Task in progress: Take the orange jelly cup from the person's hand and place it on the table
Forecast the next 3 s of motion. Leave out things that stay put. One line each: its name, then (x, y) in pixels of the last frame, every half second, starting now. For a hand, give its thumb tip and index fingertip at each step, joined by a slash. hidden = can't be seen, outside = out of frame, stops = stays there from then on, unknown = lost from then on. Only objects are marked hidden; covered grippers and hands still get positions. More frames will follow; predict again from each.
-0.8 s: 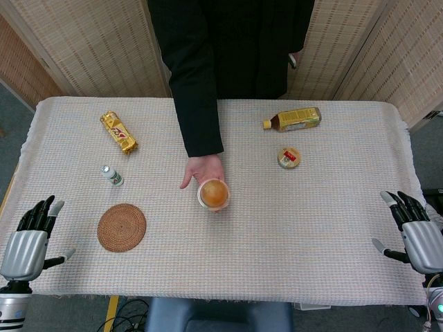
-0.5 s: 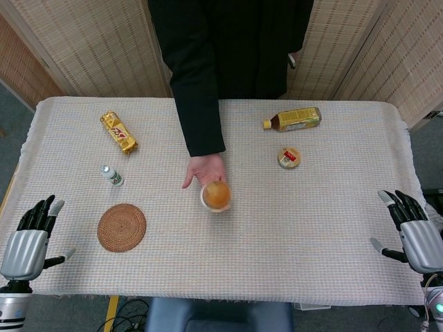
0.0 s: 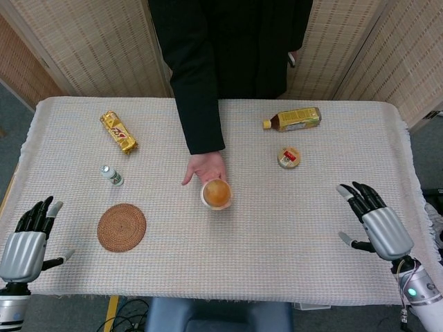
orange jelly cup: (217, 194) (218, 192) (217, 192) (221, 190) (250, 182) (272, 187) (267, 190)
left robot hand: (73, 250)/(62, 202) (67, 253)/(53, 205) (60, 255)/(44, 207) (55, 256)/(38, 210) (59, 256)/(44, 210) (62, 256)/(48, 210) (62, 256)/(48, 210)
right robot hand: (339, 233)/(337, 187) (261, 225)/(241, 184) (237, 211)/(222, 181) (222, 197)/(211, 176) (250, 189)/(240, 168) (270, 193)/(262, 174) (279, 193)/(270, 166)

